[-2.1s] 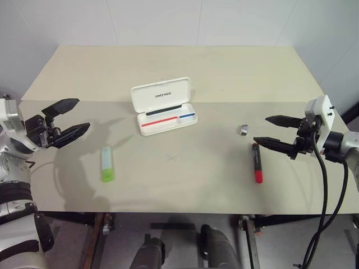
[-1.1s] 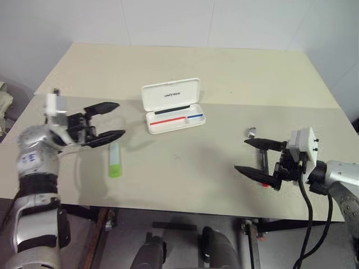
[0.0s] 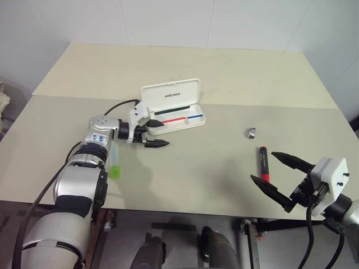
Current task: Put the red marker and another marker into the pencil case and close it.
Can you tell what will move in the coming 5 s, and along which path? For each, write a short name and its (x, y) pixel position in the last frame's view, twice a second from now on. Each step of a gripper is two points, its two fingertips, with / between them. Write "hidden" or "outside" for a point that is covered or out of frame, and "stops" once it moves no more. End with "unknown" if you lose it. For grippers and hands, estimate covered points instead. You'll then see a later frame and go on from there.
white pencil case: (173, 106) (171, 105) (171, 104) (181, 107) (183, 134) (185, 138) (187, 142) stops
red and black marker: (264, 166) (264, 166) (264, 166) (264, 166) (265, 166) (264, 165) (263, 165) (263, 165) (262, 165) (261, 164) (255, 160)
left gripper: (164, 124)/(169, 143) (163, 129)/(167, 140) (163, 129)/(165, 133) (167, 133)/(169, 138) (166, 157)/(167, 164) (169, 157)/(168, 171) (172, 156)/(170, 179) (181, 157)/(179, 188) (164, 137)/(167, 171) (144, 140)/(147, 174) (131, 142)/(134, 176)
right gripper: (271, 152)/(250, 175) (273, 148)/(252, 171) (275, 141)/(254, 164) (275, 132)/(255, 156) (273, 136)/(254, 160) (273, 136)/(255, 160) (274, 136)/(255, 160) (271, 140)/(252, 162) (269, 149)/(249, 164) (269, 157)/(248, 166) (263, 158)/(243, 163)

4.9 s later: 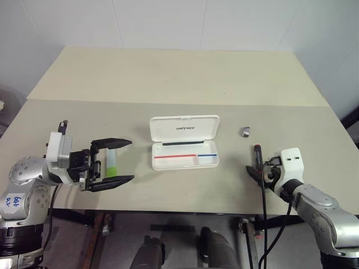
white pencil case: (185, 142) (183, 143) (181, 144) (179, 144) (175, 144) (174, 144) (174, 144) (176, 144) stops
red and black marker: (259, 164) (238, 144) (217, 123) (187, 138) (165, 146) (166, 148) (170, 149) (171, 150) stops
green highlighter: (112, 164) (109, 165) (106, 166) (103, 168) (100, 170) (99, 170) (99, 170) (100, 169) (103, 167) stops
small eraser in purple sleeve: (246, 132) hidden hidden hidden hidden hidden hidden (238, 129) stops
left gripper: (132, 142)/(135, 177) (127, 138)/(131, 172) (123, 134)/(128, 167) (115, 134)/(121, 166) (105, 141)/(111, 173) (103, 141)/(110, 173) (107, 140)/(115, 173) (107, 138)/(121, 167) (94, 137)/(121, 155) (90, 155)/(116, 157) (93, 162)/(117, 162)
right gripper: (268, 161)/(246, 166) (246, 143)/(232, 149) (225, 124)/(219, 132) (195, 135)/(192, 144) (169, 140)/(168, 148) (166, 140)/(168, 155) (167, 141)/(172, 167) (180, 139)/(182, 169) (208, 120)/(203, 150) (210, 117)/(203, 145) (213, 117)/(205, 144)

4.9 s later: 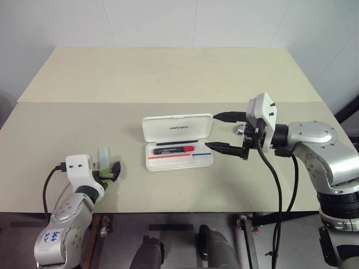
white pencil case: (178, 142) (175, 142) (175, 142) (176, 143) (175, 143) (175, 143) (175, 143) (174, 143) (173, 143) (172, 143) (169, 143)
red and black marker: (173, 150) (171, 150) (170, 150) (171, 151) (171, 151) (171, 151) (171, 151) (170, 151) (169, 151) (168, 151) (165, 151)
green highlighter: (105, 165) (104, 165) (87, 139) (118, 104) (147, 134) (170, 159) (169, 160) (168, 162) (167, 162) (166, 161) (164, 161)
small eraser in purple sleeve: (241, 130) (236, 130) (236, 129) (238, 129) (238, 129) (238, 129) (238, 129) (237, 129) (236, 129) stops
left gripper: (91, 161)/(118, 161) (99, 163)/(111, 163) (82, 137)/(93, 139) (117, 99)/(127, 109) (146, 128)/(152, 139) (169, 151)/(173, 164) (168, 153)/(171, 165) (167, 144)/(172, 164) (165, 131)/(172, 158) (159, 121)/(167, 153) (155, 117)/(162, 151)
right gripper: (213, 117)/(205, 144) (214, 117)/(206, 143) (218, 116)/(208, 142) (224, 116)/(212, 142) (227, 119)/(215, 144) (230, 120)/(217, 146) (232, 121)/(218, 146) (236, 121)/(221, 144) (243, 122)/(224, 139) (241, 122)/(222, 133) (242, 121)/(225, 127)

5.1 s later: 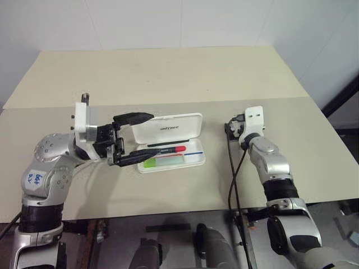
small eraser in purple sleeve: (233, 128) (227, 129) (222, 130) (226, 103) (198, 143) (188, 155) (191, 156) (192, 158) (192, 158) (194, 158) (196, 157)
left gripper: (154, 116)/(161, 150) (164, 109)/(169, 139) (158, 104)/(165, 134) (145, 117)/(153, 148) (133, 137)/(139, 171) (122, 146)/(128, 180) (122, 146)/(128, 179) (123, 145)/(130, 178) (103, 109)/(121, 137) (100, 96)/(111, 105) (125, 105)/(130, 110)
right gripper: (242, 121)/(225, 126) (235, 123)/(217, 129) (226, 128)/(217, 131) (230, 103)/(224, 108) (201, 139)/(198, 147) (190, 150)/(187, 159) (193, 151)/(190, 160) (188, 146)/(192, 170) (209, 109)/(201, 136) (232, 111)/(218, 136) (238, 117)/(223, 142)

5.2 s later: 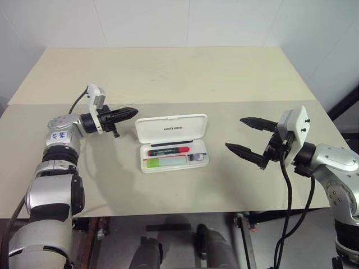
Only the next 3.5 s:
white pencil case: (173, 143) (173, 146) (173, 153) stops
left gripper: (135, 109)/(138, 112) (146, 123)/(148, 127) (153, 133)/(155, 137) (158, 137)/(160, 141) (163, 140)/(165, 143) (167, 143)/(169, 146) (142, 113)/(153, 120) (127, 107)/(144, 119)
right gripper: (240, 119)/(225, 144) (247, 120)/(231, 144) (249, 128)/(240, 157) (246, 130)/(241, 160) (243, 131)/(239, 160) (241, 131)/(237, 160) (240, 124)/(235, 152) (237, 120)/(233, 147)

